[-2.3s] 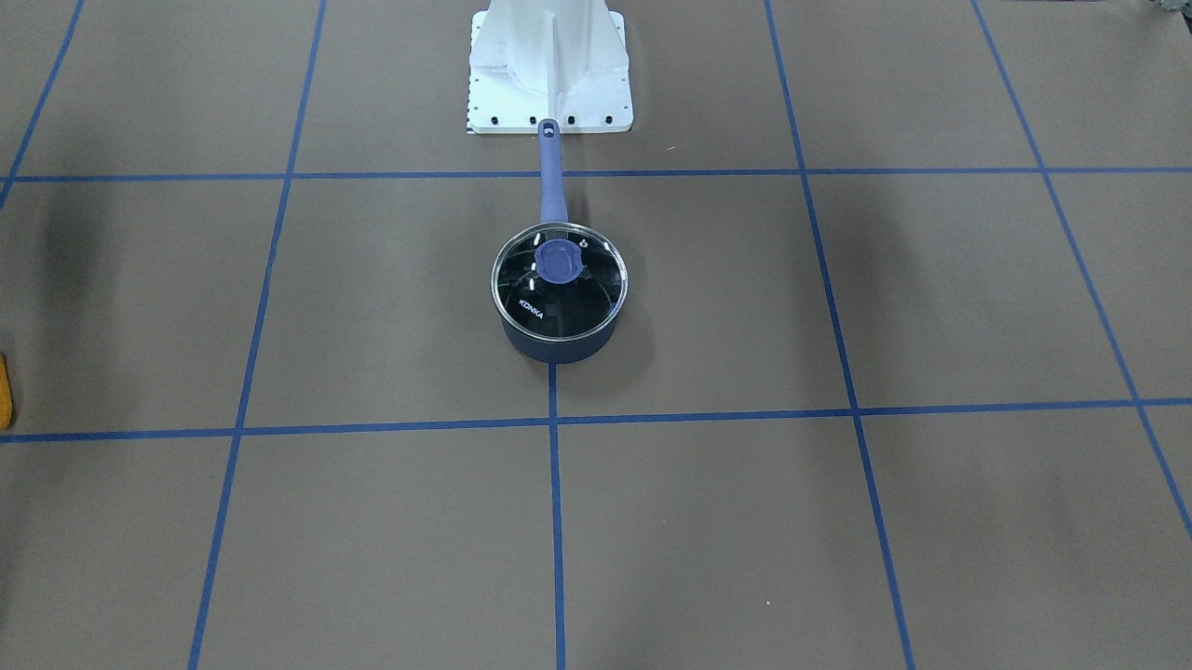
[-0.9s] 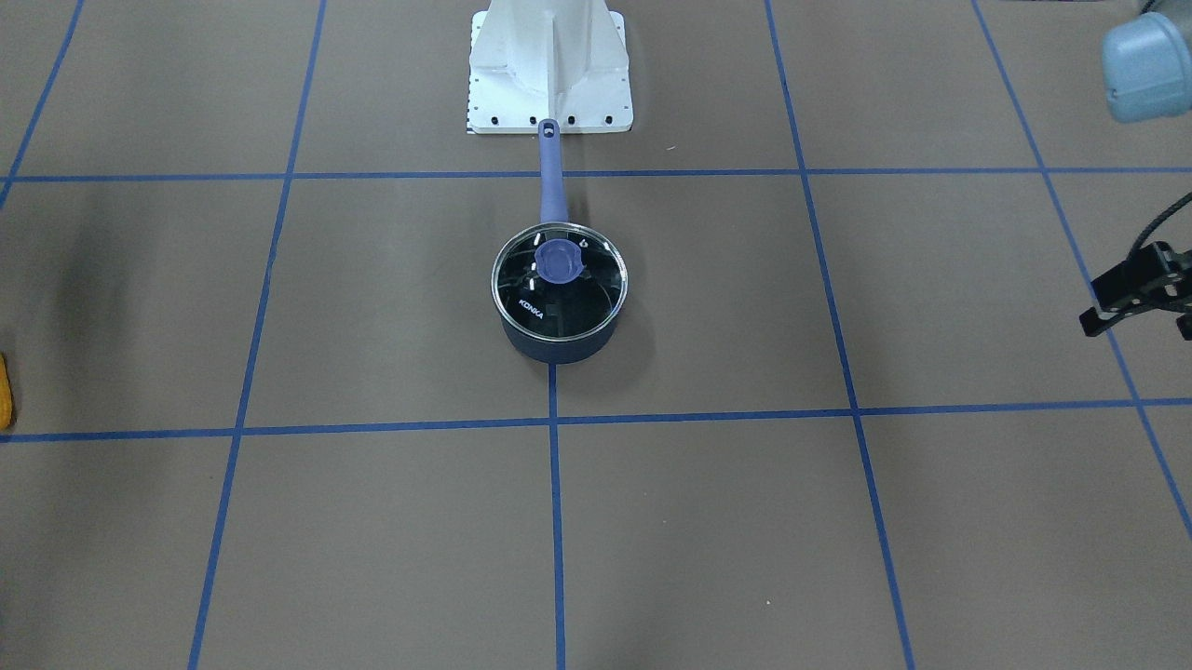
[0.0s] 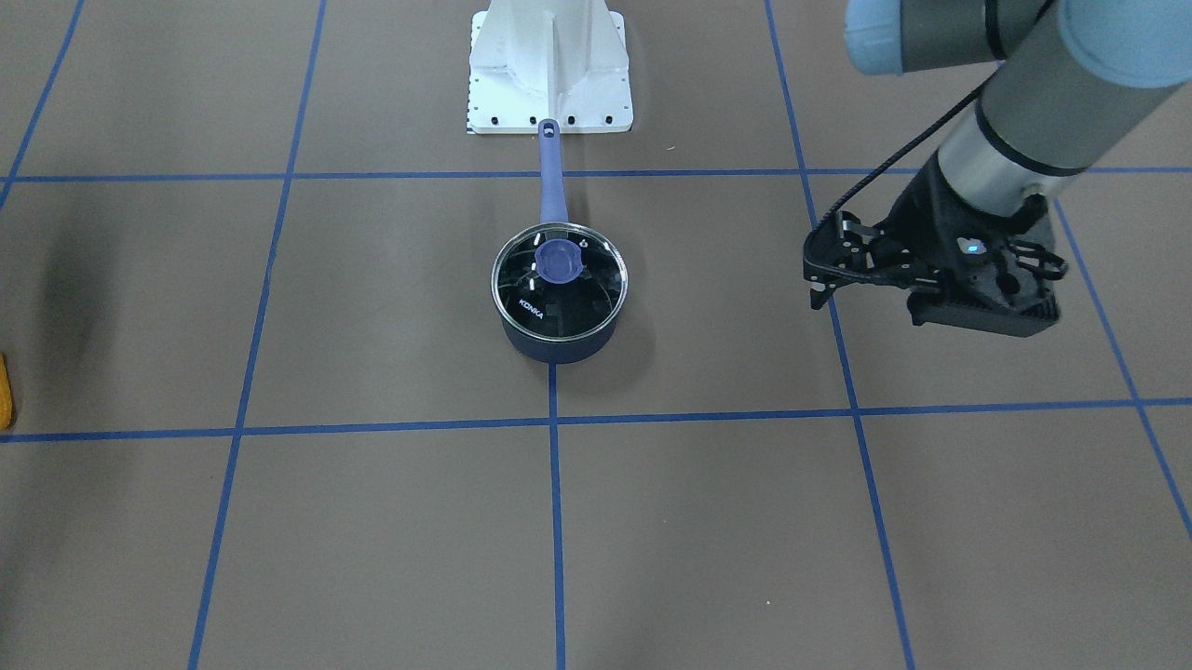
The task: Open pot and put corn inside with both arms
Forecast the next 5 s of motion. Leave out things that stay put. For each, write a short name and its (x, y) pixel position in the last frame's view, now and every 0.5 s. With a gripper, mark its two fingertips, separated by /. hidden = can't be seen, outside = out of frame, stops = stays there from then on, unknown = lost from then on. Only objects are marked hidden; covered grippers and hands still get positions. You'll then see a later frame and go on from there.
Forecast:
yellow corn cob: (2, 391) (2, 391) (2, 391) (2, 391) (2, 391) (2, 391) (2, 392) (3, 395) (3, 398) (6, 409) (11, 423)
robot's left gripper: (914, 320)/(821, 305) (793, 302)/(707, 286) (709, 276)/(628, 260) (665, 278)/(587, 260) (659, 278)/(582, 260) (660, 279)/(583, 260) (661, 279)/(585, 261) (662, 279)/(585, 261) (663, 280)/(587, 262) (665, 281)/(589, 263) (642, 266)/(569, 249)
robot's right gripper: outside outside outside (5, 376)/outside (3, 367)/outside (14, 367)/outside (27, 362)/outside (22, 355)/outside (10, 363)/outside (13, 372)/outside (27, 388)/outside

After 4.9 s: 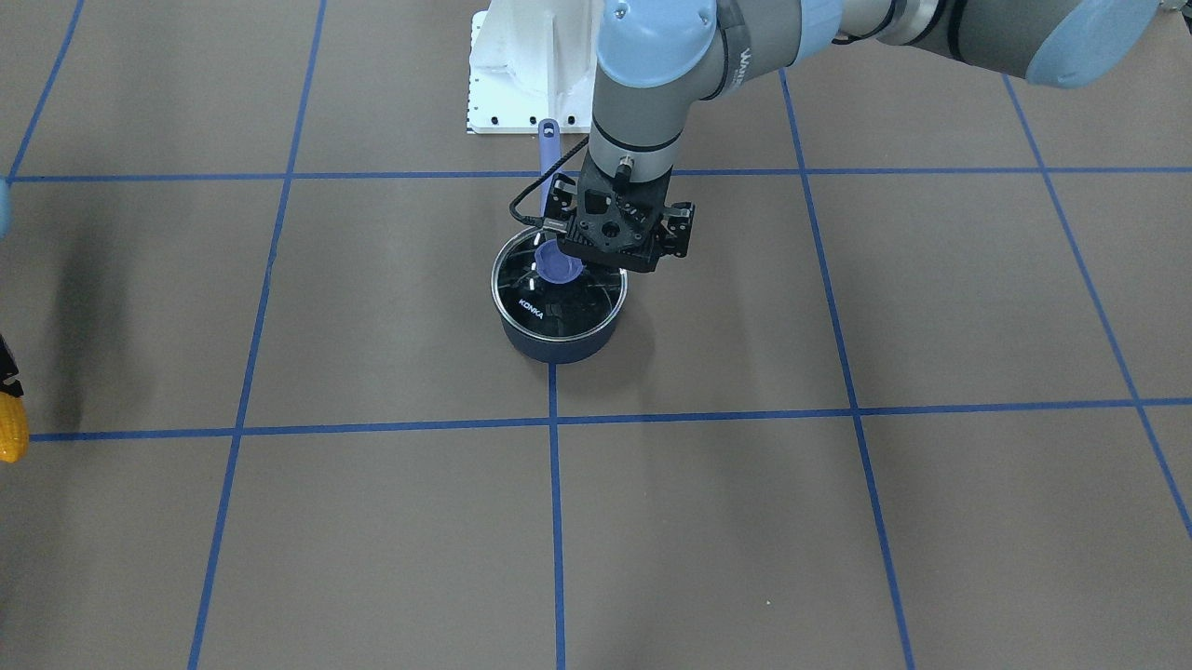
glass lid with blue knob: (559, 279) (559, 279) (559, 279) (559, 279) (559, 279) (557, 281) (555, 283) (567, 290) (580, 297) (601, 306) (674, 321)
yellow corn cob: (9, 424) (16, 419) (21, 415) (21, 416) (21, 417) (21, 417) (22, 417) (103, 394) (184, 371) (268, 348) (371, 324)
robot's left gripper: (651, 271)/(576, 254) (623, 273)/(551, 255) (604, 277)/(535, 258) (591, 267)/(524, 249) (592, 272)/(527, 256) (585, 281)/(528, 265) (579, 280)/(533, 267) (578, 277)/(531, 265) (588, 284)/(539, 272) (622, 295)/(571, 282) (675, 311)/(623, 297)
robot's right gripper: (22, 387)/outside (38, 379)/(3, 396) (43, 378)/(7, 395) (42, 379)/(6, 396) (41, 379)/(5, 396) (42, 379)/(6, 396) (43, 379)/(8, 396) (43, 379)/(8, 396) (93, 362)/(58, 378) (304, 313)/(272, 326) (414, 273)/(384, 286)

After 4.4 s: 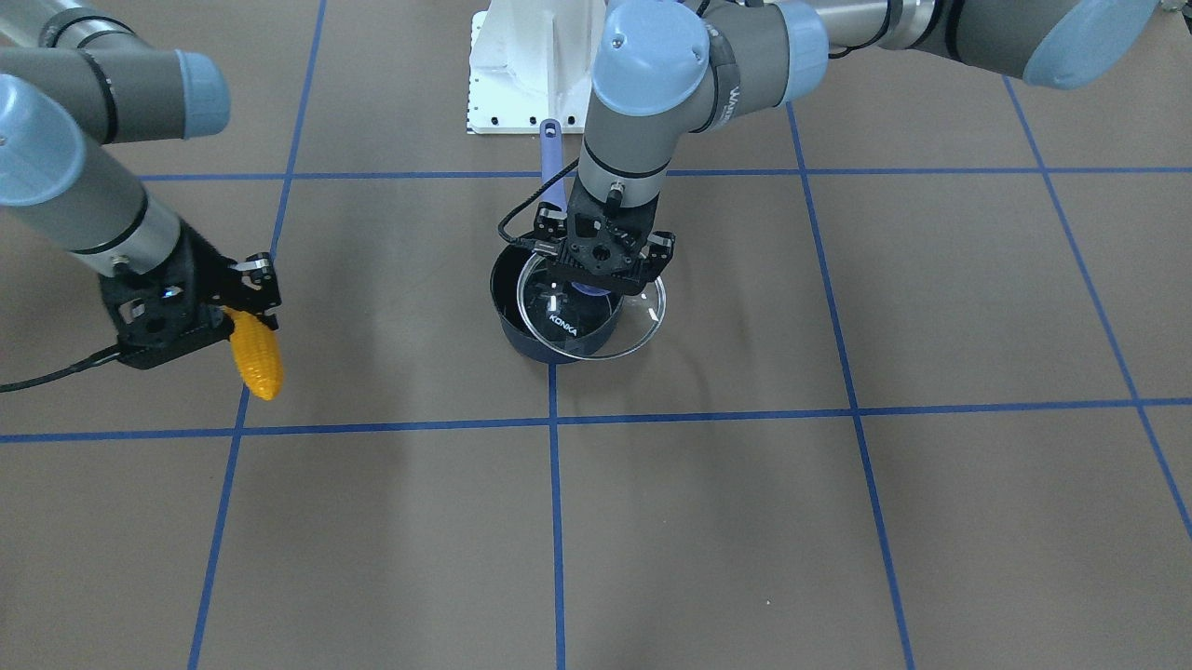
glass lid with blue knob: (590, 303) (663, 319) (736, 335) (817, 348) (941, 350) (971, 347) (988, 343) (970, 337) stops
yellow corn cob: (253, 352) (356, 328) (459, 304) (549, 283) (563, 283) (551, 297) (542, 307) stops
robot's left gripper: (617, 293)/(566, 280) (666, 309)/(615, 294) (736, 328)/(683, 311) (852, 348)/(800, 326) (972, 350)/(922, 327) (1012, 352)/(966, 330) (1023, 342)/(978, 322) (1008, 332)/(966, 312) (1014, 332)/(958, 305) (1037, 338)/(975, 310) (1182, 342)/(1107, 322)
robot's right gripper: (276, 320)/(244, 334) (402, 278)/(371, 291) (487, 251)/(459, 265) (552, 246)/(527, 262) (558, 246)/(534, 263) (570, 233)/(523, 266) (567, 232)/(504, 276) (549, 250)/(484, 296) (532, 262)/(468, 307) (479, 290)/(408, 335) (290, 356)/(205, 384)

